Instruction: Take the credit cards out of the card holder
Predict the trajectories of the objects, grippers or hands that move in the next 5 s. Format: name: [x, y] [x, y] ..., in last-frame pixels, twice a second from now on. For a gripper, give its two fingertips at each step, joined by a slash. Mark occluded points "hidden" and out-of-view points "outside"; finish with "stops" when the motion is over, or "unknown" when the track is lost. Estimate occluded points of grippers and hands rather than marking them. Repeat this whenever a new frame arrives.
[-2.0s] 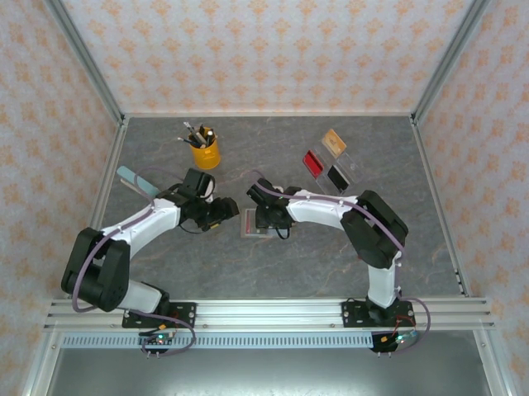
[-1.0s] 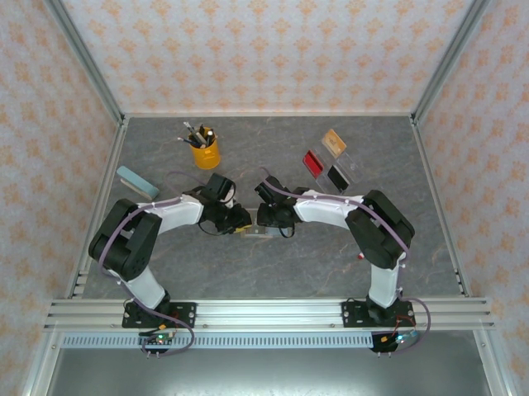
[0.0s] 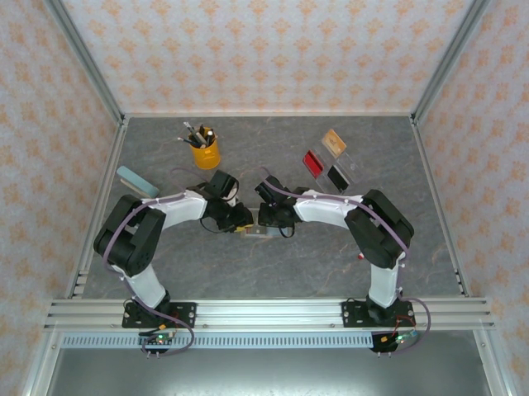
black credit card: [257, 223] [261, 222] [264, 222] [268, 221] [276, 224] [278, 224] [278, 224] [277, 224] [276, 224] [274, 222] [268, 219]
robot's left gripper: [247, 228]/[252, 225] [250, 228]/[255, 226] [253, 228]/[257, 226] [263, 226]/[268, 223] [273, 225]/[282, 221] [262, 219]/[268, 216] [264, 220]/[268, 217] [266, 223]/[271, 220] [266, 222]/[272, 219] [268, 221]/[271, 219] [268, 218]/[268, 218]
robot's right gripper: [264, 220]/[273, 221] [262, 220]/[271, 221] [264, 220]/[275, 223] [275, 208]/[290, 213] [289, 204]/[304, 210] [283, 216]/[290, 218] [282, 221]/[287, 222] stops

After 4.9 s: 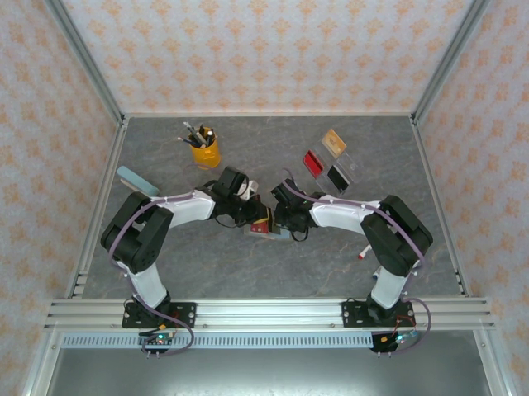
black credit card: [272, 220] [254, 213] [253, 203] [252, 196] [264, 191] [290, 182] [312, 180] [333, 179] [337, 178] stops
robot's left gripper: [268, 218]/[269, 218] [249, 212]/[250, 211] [242, 201]/[242, 201] [245, 197]/[245, 197] [240, 200]/[243, 198] [201, 209]/[227, 201] [195, 210]/[223, 202] [196, 210]/[223, 201] [204, 205]/[229, 195] [207, 204]/[232, 194] [208, 204]/[232, 194]
robot's right gripper: [281, 222]/[285, 223] [276, 220]/[286, 223] [255, 200]/[271, 209] [248, 192]/[256, 199] [259, 195]/[259, 195] [310, 171]/[310, 171] [334, 162]/[334, 162] [335, 164]/[335, 164] [334, 167]/[335, 167] [336, 169]/[337, 168] [338, 172]/[339, 171]

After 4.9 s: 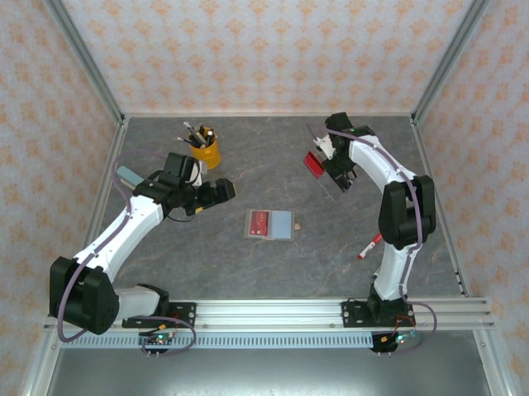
robot's left gripper: [208, 204]/[232, 194] [211, 205]/[235, 195] [211, 206]/[235, 196] [219, 215]/[243, 206] [232, 225]/[254, 216] [246, 220]/[254, 216] [249, 220]/[252, 218] stops
robot's right gripper: [339, 171]/[339, 171] [338, 172]/[340, 170] [333, 170]/[341, 166] [299, 188]/[312, 187] [269, 208]/[280, 213] [264, 216]/[273, 220] [262, 216]/[269, 220] [262, 217]/[269, 220] [264, 218]/[270, 221] stops

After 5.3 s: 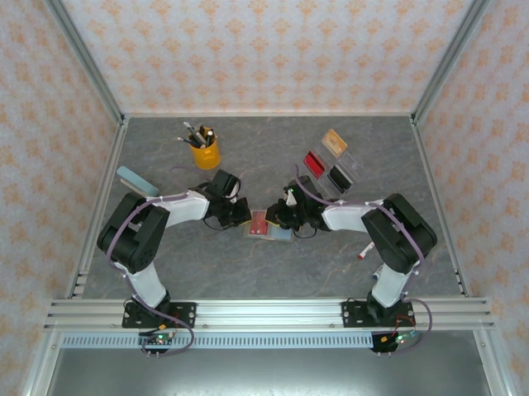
red credit card: [259, 223] [259, 223] [259, 223] [259, 223] [259, 223] [260, 224] [261, 224] [260, 224] [264, 225] [267, 225] [270, 225]
robot's right gripper: [265, 218]/[268, 220] [268, 221]/[273, 223] [268, 222]/[268, 223] [266, 223]/[268, 224] [269, 223]/[269, 223] [272, 223]/[272, 224] [269, 224]/[273, 226] [269, 225]/[269, 225] [277, 224]/[277, 224] stops

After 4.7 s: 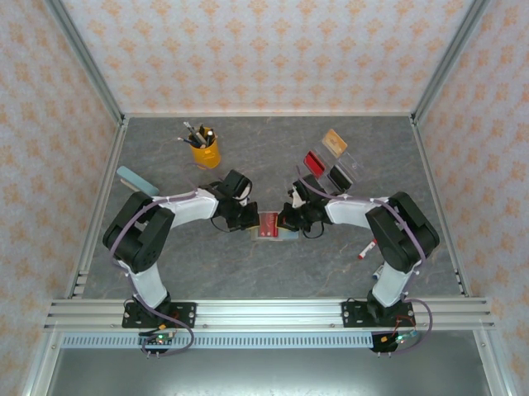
red credit card: [269, 225] [270, 225] [272, 224] [277, 223] [284, 221] [295, 210] [300, 169] [306, 151] [314, 164] stops
robot's left gripper: [257, 226]/[258, 225] [258, 225]/[258, 225] [261, 224]/[261, 224] [263, 223]/[263, 223] [261, 223]/[262, 222] [253, 218]/[266, 215] [217, 203]/[244, 197] [200, 212]/[229, 205] [201, 214]/[229, 207] stops
robot's right gripper: [278, 226]/[278, 226] [280, 224]/[280, 224] [278, 223]/[282, 225] [276, 222]/[281, 224] [281, 221]/[281, 221] [300, 212]/[300, 212] [308, 156]/[308, 156] [314, 146]/[315, 145] [314, 157]/[314, 157] [317, 157]/[317, 157] [316, 162]/[316, 162]

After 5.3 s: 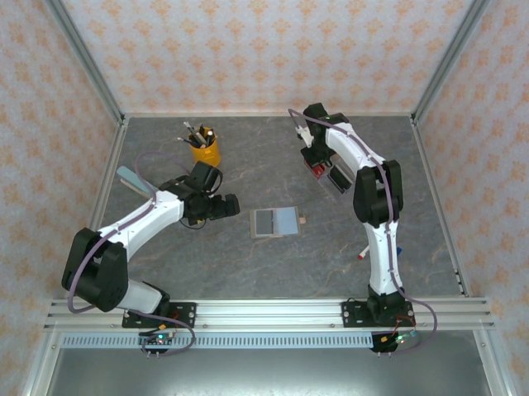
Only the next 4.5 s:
robot's left gripper: [205, 217]/[233, 210] [206, 216]/[234, 209] [199, 226]/[226, 215] [208, 230]/[233, 218] [221, 224]/[243, 212] [241, 223]/[252, 217] [254, 223]/[259, 220] [256, 225]/[261, 222] stops
robot's right gripper: [315, 162]/[316, 162] [313, 158]/[321, 156] [285, 208]/[301, 206] [264, 226]/[281, 224] [269, 223]/[285, 222] [274, 224]/[284, 223] [273, 224]/[282, 223] stops

